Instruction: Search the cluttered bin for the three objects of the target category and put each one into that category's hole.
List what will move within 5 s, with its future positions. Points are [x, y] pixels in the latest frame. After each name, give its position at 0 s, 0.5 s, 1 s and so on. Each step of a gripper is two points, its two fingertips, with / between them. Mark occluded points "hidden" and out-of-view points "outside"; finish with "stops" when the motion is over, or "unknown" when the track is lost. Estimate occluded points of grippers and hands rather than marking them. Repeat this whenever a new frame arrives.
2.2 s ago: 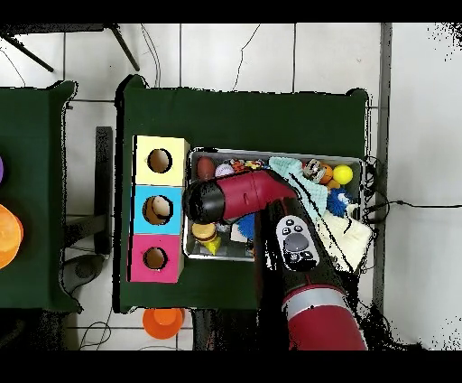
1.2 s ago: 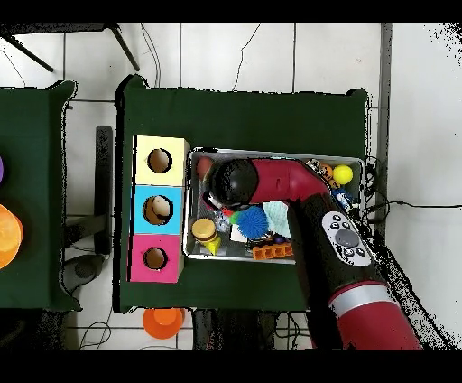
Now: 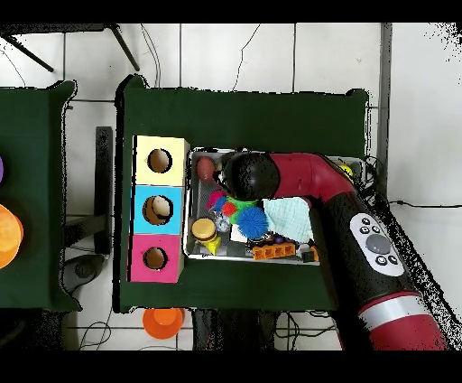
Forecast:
gripper: [230, 163]/[230, 163] [225, 159]/[225, 159] [224, 162]/[224, 162] [226, 164]/[226, 164] [230, 162]/[230, 162] [239, 155]/[239, 155] [241, 151]/[241, 151] [236, 158]/[244, 146] [231, 158]/[239, 146] [231, 157]/[238, 144] [235, 159]/[241, 145]

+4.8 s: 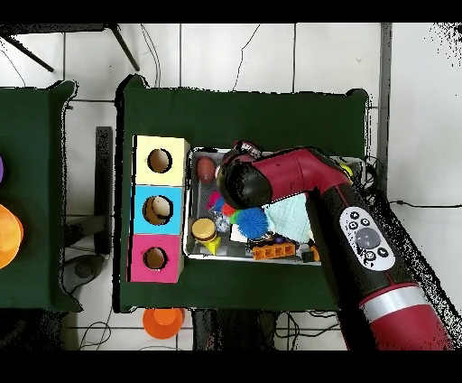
gripper: [235, 159]/[241, 145] [235, 159]/[241, 146] [235, 161]/[242, 148] [240, 166]/[245, 153] [239, 171]/[244, 158] [240, 172]/[244, 160] [241, 171]/[245, 159] [242, 172]/[245, 160] [245, 167]/[245, 167] [250, 167]/[250, 167] [251, 171]/[251, 171]

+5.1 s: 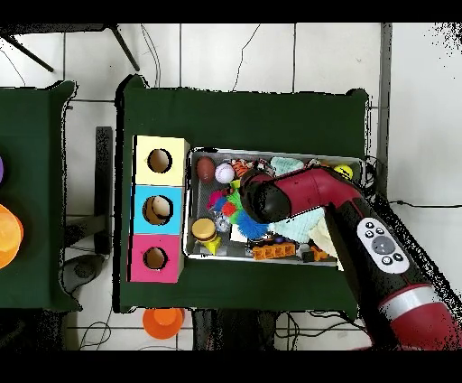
gripper: [252, 172]/[252, 172] [250, 180]/[250, 180] [224, 182]/[224, 182] [220, 184]/[220, 184] [230, 177]/[230, 177] [245, 173]/[245, 173] [251, 173]/[251, 173] [245, 180]/[248, 174] [243, 183]/[248, 170] [240, 179]/[245, 167] [238, 180]/[243, 168]

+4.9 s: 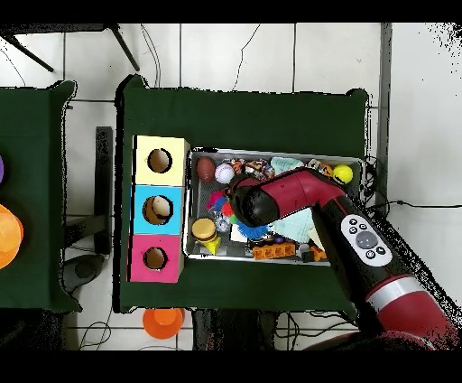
orange striped toy tiger: [241, 171] [240, 171] [241, 171] [241, 171] [241, 171] [241, 171] [245, 171] [255, 171] [241, 171] [217, 182] [204, 201]
brown toy sausage: [230, 190] [223, 184] [223, 184] [222, 184] [215, 182] stops
gripper: [237, 181]/[242, 168] [241, 177]/[245, 165] [244, 175]/[248, 162] [243, 177]/[247, 165] [243, 178]/[247, 168] [245, 173]/[245, 173] [248, 173]/[248, 173] [256, 172]/[256, 172] [241, 173]/[241, 172] [220, 184]/[220, 184] [206, 207]/[206, 207]

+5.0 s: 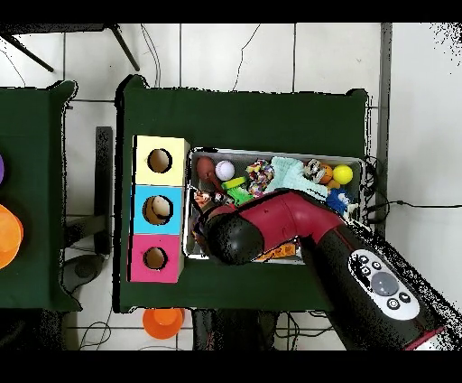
orange striped toy tiger: [204, 201] [196, 218] hidden hidden hidden hidden hidden hidden hidden hidden hidden
gripper: [206, 207]/[206, 207] [199, 224]/[200, 224] [176, 239]/[176, 239] [137, 270]/[137, 270] [131, 279]/[131, 279] [140, 272]/[140, 272] [151, 264]/[152, 263] [159, 261]/[159, 260] [156, 262]/[156, 262] [162, 265]/[162, 265] [170, 267]/[170, 265]

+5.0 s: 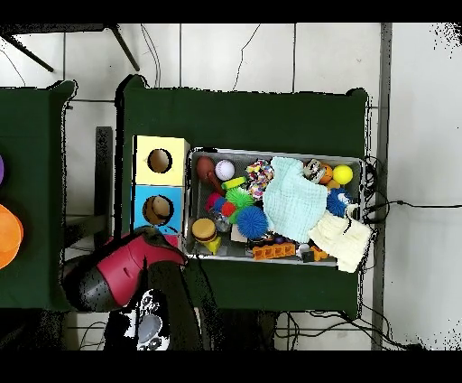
gripper: [170, 268]/[170, 264] [168, 276]/[170, 261] [167, 275]/[169, 260] [175, 262]/[179, 247] [206, 229]/[213, 215] [236, 213]/[246, 201] [250, 211]/[260, 199] [256, 205]/[265, 193] [259, 197]/[267, 184] [264, 185]/[272, 172] [269, 171]/[276, 157]

